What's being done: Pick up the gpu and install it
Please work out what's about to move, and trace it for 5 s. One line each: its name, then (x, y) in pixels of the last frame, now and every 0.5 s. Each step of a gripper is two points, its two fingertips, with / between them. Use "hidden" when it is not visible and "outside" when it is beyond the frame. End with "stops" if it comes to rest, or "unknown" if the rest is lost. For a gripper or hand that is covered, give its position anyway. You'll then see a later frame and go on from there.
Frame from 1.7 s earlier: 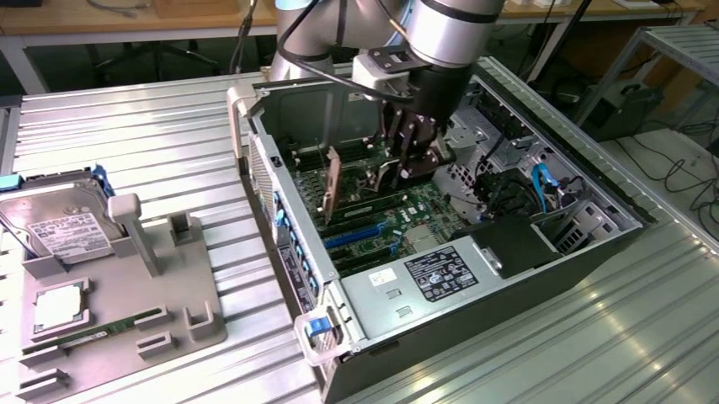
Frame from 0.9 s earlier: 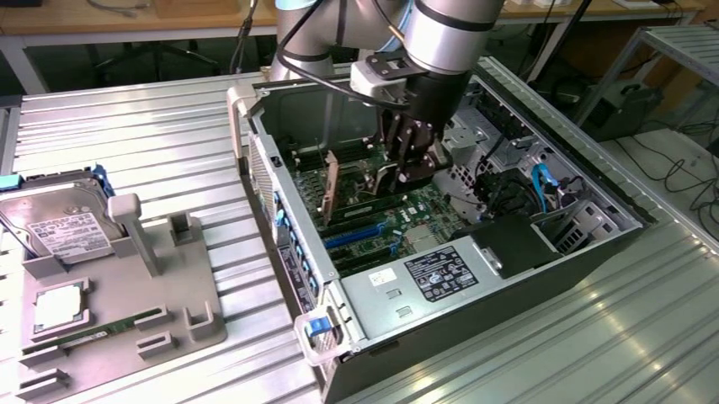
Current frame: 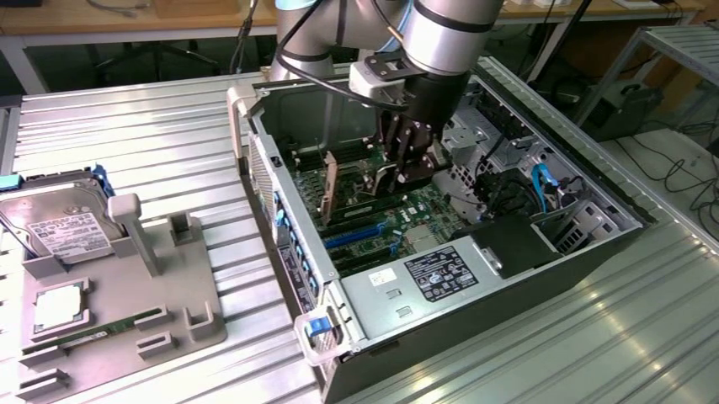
graphics card with metal bracket: (376, 183) (375, 184) (374, 185) (373, 187) (372, 188) (372, 189) (371, 189) (369, 192) (367, 195) (365, 198) (363, 202)
gripper: (390, 179)/(396, 188) (389, 180)/(395, 189) (386, 184)/(393, 193) (385, 186)/(391, 195) (385, 186)/(391, 195) (385, 186)/(391, 195) (384, 187)/(390, 195) (383, 188)/(389, 197) (380, 189)/(386, 198) (376, 195)/(382, 204) (372, 197)/(378, 206)

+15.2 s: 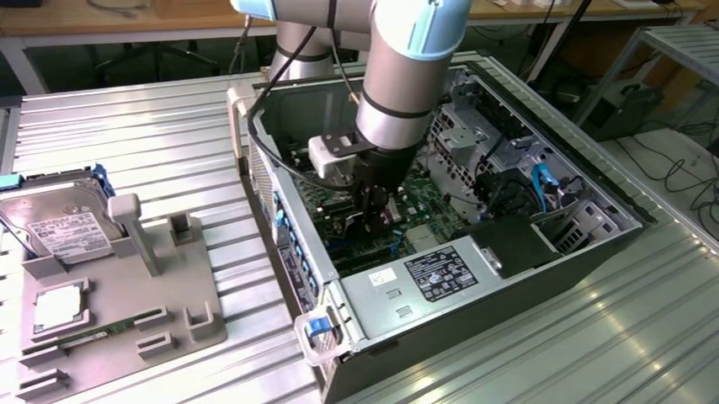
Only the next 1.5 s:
gripper: (359, 222)/(366, 234) (362, 210)/(370, 223) (365, 199)/(373, 213) (367, 203)/(371, 210)

